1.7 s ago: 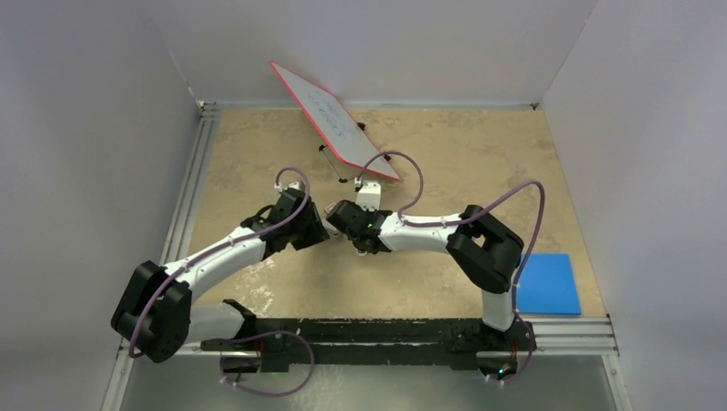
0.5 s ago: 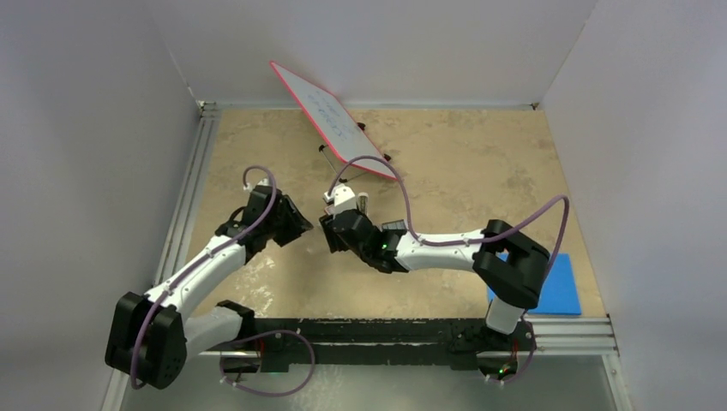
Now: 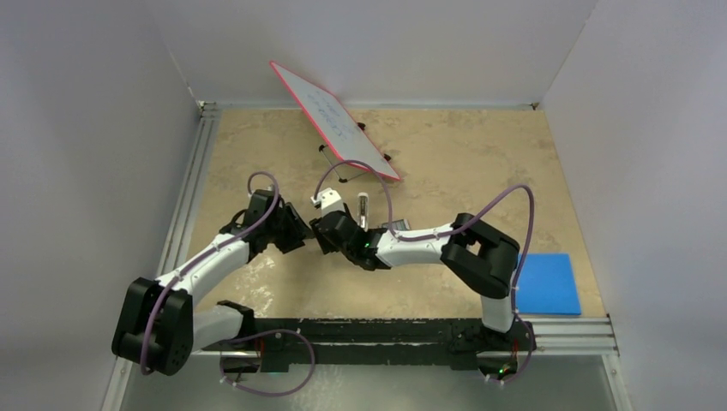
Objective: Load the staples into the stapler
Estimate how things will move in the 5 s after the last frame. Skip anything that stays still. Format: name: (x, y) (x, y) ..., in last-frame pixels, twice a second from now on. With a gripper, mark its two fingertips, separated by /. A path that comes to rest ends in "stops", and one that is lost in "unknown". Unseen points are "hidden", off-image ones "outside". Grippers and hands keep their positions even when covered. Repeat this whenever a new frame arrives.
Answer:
robot's left gripper: (304, 242)/(314, 234) (304, 242)/(313, 235) (303, 244)/(313, 237) (309, 248)/(319, 241) (320, 253)/(326, 248) (324, 253)/(328, 250) (327, 254)/(330, 252) (330, 250)/(332, 248) (332, 249)/(335, 246) (329, 243)/(333, 241) (326, 241)/(329, 240)
robot's right gripper: (322, 235)/(338, 225) (320, 233)/(338, 223) (323, 230)/(331, 225) (327, 231)/(334, 228) (330, 242)/(337, 241) (328, 245)/(335, 245) (330, 249)/(337, 249) (334, 246)/(340, 247) (329, 240)/(335, 241) stops

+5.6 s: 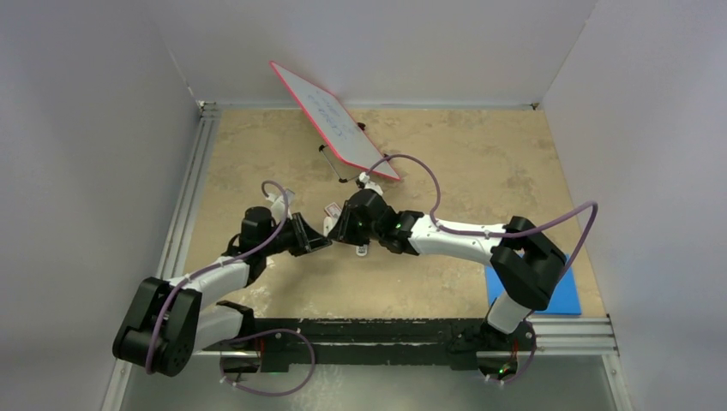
small light-blue and metal stapler: (329, 228) (334, 232) (340, 238) stops
robot's left gripper: (329, 241)/(330, 240) (335, 243)/(336, 243) (337, 250)/(339, 250) (341, 260)/(342, 260) (342, 259)/(344, 258) (342, 260)/(345, 258) (337, 260)/(344, 256) (326, 259)/(336, 253) (321, 248)/(333, 242) stops
robot's right gripper: (330, 236)/(336, 238) (338, 237)/(344, 238) (351, 227)/(357, 229) (352, 222)/(358, 223) (348, 220)/(355, 220) (340, 217)/(353, 218) (340, 217)/(355, 218) (361, 210)/(369, 211) (392, 213)/(402, 215) (393, 225)/(399, 225) (387, 224)/(395, 224)

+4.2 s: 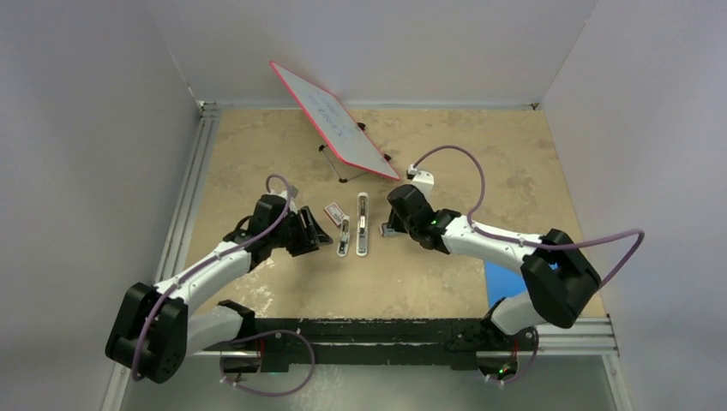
robot's left gripper: (319, 246)/(331, 240) (317, 246)/(330, 240) (317, 248)/(330, 242) (317, 250)/(330, 244) (317, 250)/(330, 244) (317, 250)/(330, 244) (318, 250)/(330, 244) (318, 244)/(331, 238) (315, 201)/(328, 197) (308, 180)/(324, 178) (309, 185)/(324, 183)
robot's right gripper: (391, 216)/(401, 218) (390, 224)/(398, 224) (387, 224)/(395, 224) (389, 220)/(395, 220) (389, 222)/(397, 221) (390, 224)/(394, 224) (390, 215)/(393, 215) (389, 244)/(393, 244) (397, 259)/(401, 259) stops

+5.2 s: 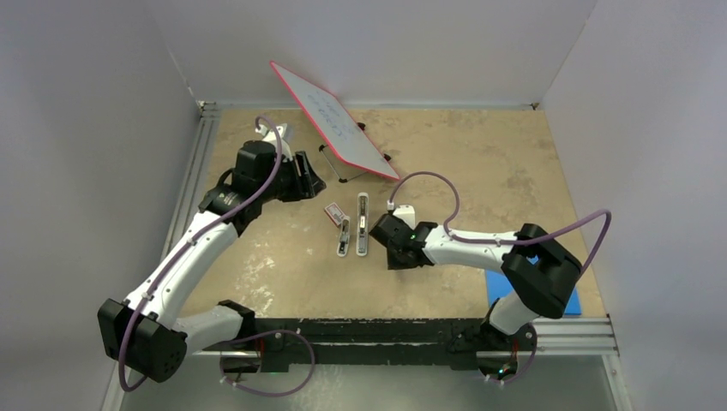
robot's left gripper: (309, 186)/(324, 184) (306, 187)/(322, 185) (306, 187)/(322, 185) (306, 187)/(321, 185) (304, 189)/(321, 187) (296, 192)/(314, 190) stops
robot's right gripper: (395, 262)/(402, 262) (396, 259)/(402, 258) (396, 261)/(402, 260) (398, 260)/(401, 260) (387, 235)/(390, 235) (367, 228)/(370, 229) (363, 228)/(366, 229) stops

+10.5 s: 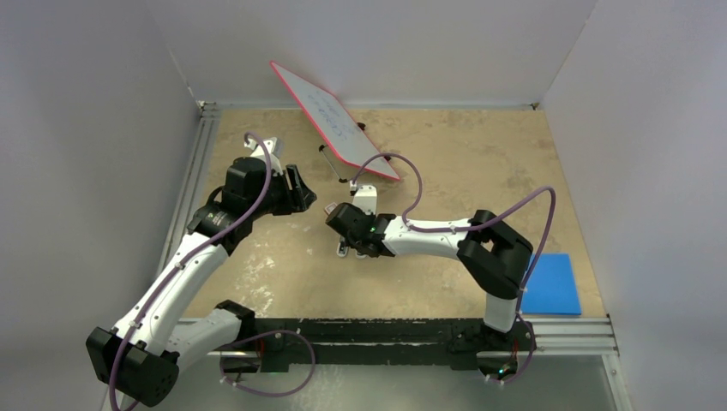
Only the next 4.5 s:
robot's left gripper: (297, 197)/(315, 196) (297, 197)/(315, 196) (297, 197)/(315, 196) (298, 198)/(315, 196) (300, 200)/(317, 198) (316, 237)/(330, 233) stops
robot's right gripper: (352, 235)/(360, 235) (352, 238)/(361, 238) (356, 229)/(364, 229) (386, 230)/(390, 231) (372, 231)/(383, 232) (360, 242)/(376, 240) (361, 247)/(370, 246) (358, 237)/(367, 236) (357, 221)/(371, 222) (381, 221)/(387, 221)

